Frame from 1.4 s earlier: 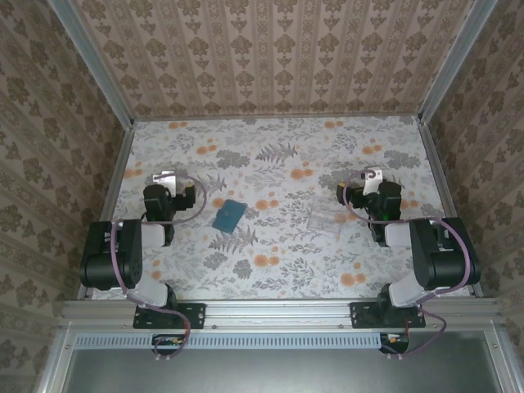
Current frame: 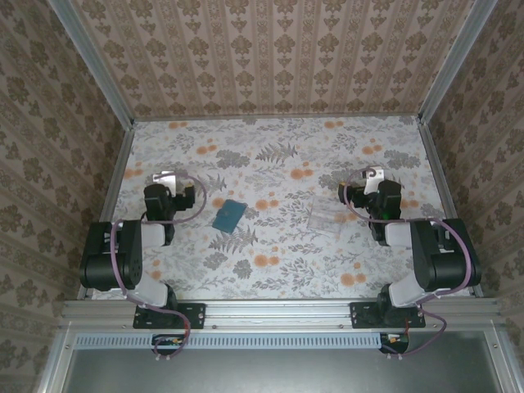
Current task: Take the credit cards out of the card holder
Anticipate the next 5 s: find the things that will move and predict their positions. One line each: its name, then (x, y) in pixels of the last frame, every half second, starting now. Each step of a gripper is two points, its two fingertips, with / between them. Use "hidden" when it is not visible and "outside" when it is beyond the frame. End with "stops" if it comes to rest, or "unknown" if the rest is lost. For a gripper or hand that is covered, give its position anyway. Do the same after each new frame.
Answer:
clear plastic tray: (326, 216) (326, 216) (326, 216) (326, 216) (326, 216) (324, 215) (318, 211) (299, 201) (289, 196) (285, 195) (285, 195)
robot's left gripper: (159, 186)/(187, 186) (173, 164)/(203, 168) (164, 178)/(196, 178) (153, 191)/(185, 190) (151, 194)/(183, 191) (152, 195)/(183, 192) (153, 196)/(184, 193) (157, 195)/(188, 193) (163, 194)/(195, 195) (176, 200)/(207, 206) (210, 204)/(235, 211)
robot's right gripper: (344, 183)/(370, 180) (348, 170)/(375, 172) (353, 202)/(363, 205) (344, 206)/(352, 209) (342, 208)/(348, 210) (342, 210)/(344, 211) (339, 207)/(339, 207) (316, 192)/(316, 192) (301, 185)/(301, 185) (297, 186)/(303, 186) (297, 172)/(309, 172)

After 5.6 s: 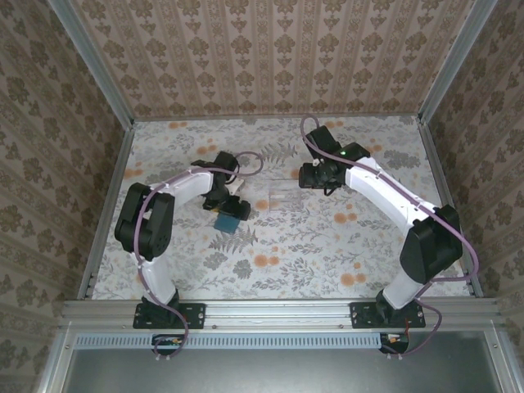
teal card holder: (230, 217) (237, 228) (250, 248) (250, 248) (250, 248) (250, 248) (260, 248) (268, 247) (272, 248) stops
robot's left gripper: (220, 211)/(243, 218) (225, 223)/(244, 229) (236, 242)/(260, 248) (241, 236)/(255, 239) (241, 242)/(252, 244) (245, 243)/(250, 244) (253, 244)/(256, 244) (264, 242)/(265, 242) (264, 242)/(265, 241) (253, 244)/(259, 243) (264, 243)/(273, 244)
robot's right gripper: (305, 181)/(320, 182) (305, 187)/(319, 187) (306, 197)/(320, 197) (309, 202)/(323, 202) (309, 204)/(321, 204) (304, 212)/(316, 213) (289, 228)/(301, 230) (275, 242)/(287, 244) (275, 243)/(280, 244) (279, 245)/(283, 246) (279, 245)/(282, 246)

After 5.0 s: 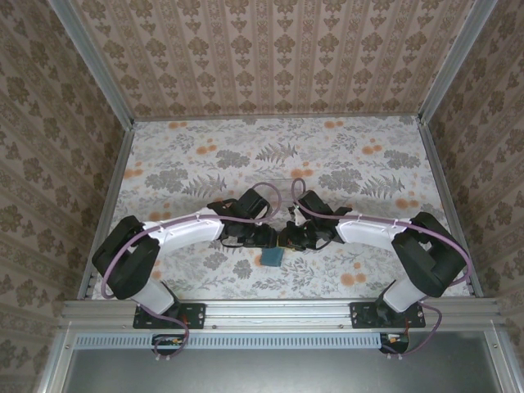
teal card holder: (273, 248) (273, 248) (272, 247) (274, 248) (278, 248) (286, 248) (286, 248) (285, 248) stops
robot's left gripper: (264, 243)/(273, 244) (265, 246)/(273, 246) (264, 246)/(273, 246) (267, 245)/(269, 245) (256, 243)/(257, 243) (252, 245)/(264, 244) (262, 238)/(282, 240) (263, 242)/(282, 245) (261, 244)/(264, 244) (260, 246)/(262, 246) (262, 241)/(263, 241)
robot's right gripper: (279, 245)/(282, 246) (280, 244)/(282, 245) (278, 244)/(280, 245) (279, 244)/(280, 245) (284, 244)/(286, 245) (291, 246)/(299, 247) (293, 242)/(303, 245) (311, 232)/(321, 235) (308, 238)/(319, 242) (285, 245)/(305, 244) (273, 248)/(299, 246)

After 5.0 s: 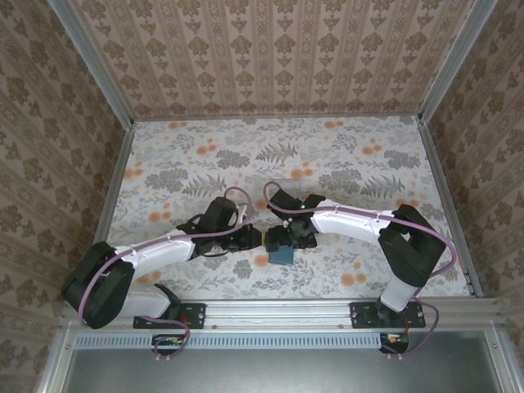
robot's left gripper: (262, 241)/(263, 241) (261, 240)/(263, 240) (260, 241)/(261, 241) (259, 243)/(260, 243) (259, 243)/(260, 243) (253, 245)/(254, 244) (249, 245)/(251, 245) (249, 245)/(252, 245) (247, 247)/(251, 247) (244, 235)/(251, 235) (261, 233)/(264, 233)
robot's right gripper: (273, 248)/(299, 246) (272, 249)/(297, 248) (277, 245)/(301, 244) (281, 244)/(307, 243) (279, 245)/(306, 244) (288, 241)/(310, 241) (306, 245)/(312, 245) (312, 250)/(324, 250) (315, 253)/(326, 252) (312, 247)/(325, 246) (308, 243)/(320, 242)

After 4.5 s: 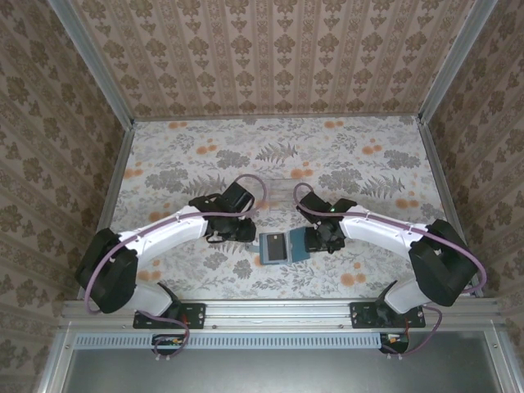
robot's left gripper: (244, 235)/(251, 236) (261, 233)/(264, 233) (263, 239)/(264, 239) (262, 242)/(263, 242) (263, 241)/(264, 241) (268, 241)/(270, 241) (269, 242)/(270, 242) (269, 242)/(270, 242) (267, 243)/(268, 243) (264, 243)/(266, 243) (266, 248)/(267, 248)
robot's right gripper: (312, 247)/(325, 246) (308, 243)/(320, 242) (301, 234)/(310, 234) (286, 241)/(292, 241) (297, 250)/(301, 251) (293, 247)/(297, 248) (283, 244)/(288, 245) (281, 246)/(285, 248) (285, 247)/(289, 248) (285, 243)/(289, 244) (278, 239)/(283, 240)

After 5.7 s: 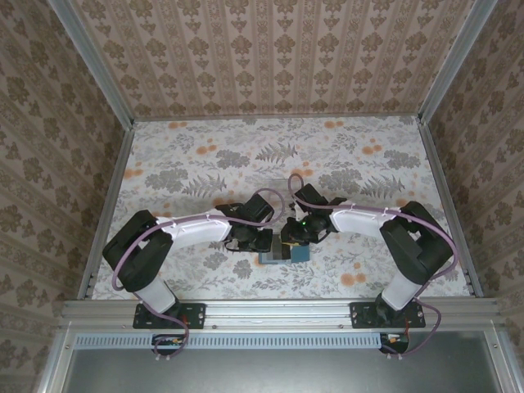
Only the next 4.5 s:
black credit card: (282, 246) (281, 246) (282, 246) (282, 246) (282, 246) (287, 246) (294, 247) (295, 247) (294, 246) (294, 242)
robot's left gripper: (266, 249)/(267, 249) (270, 241)/(272, 241) (269, 247)/(271, 247) (269, 247)/(271, 247) (269, 247)/(271, 247) (269, 247)/(271, 247) (269, 247)/(271, 247) (269, 247)/(271, 247) (268, 247)/(271, 247) (262, 239)/(266, 239)
robot's right gripper: (283, 241)/(288, 242) (284, 237)/(289, 239) (287, 244)/(293, 245) (285, 244)/(290, 246) (285, 243)/(288, 244) (294, 242)/(296, 242) (301, 243)/(302, 243) (298, 242)/(301, 243) (295, 242)/(297, 242) (298, 239)/(300, 239)

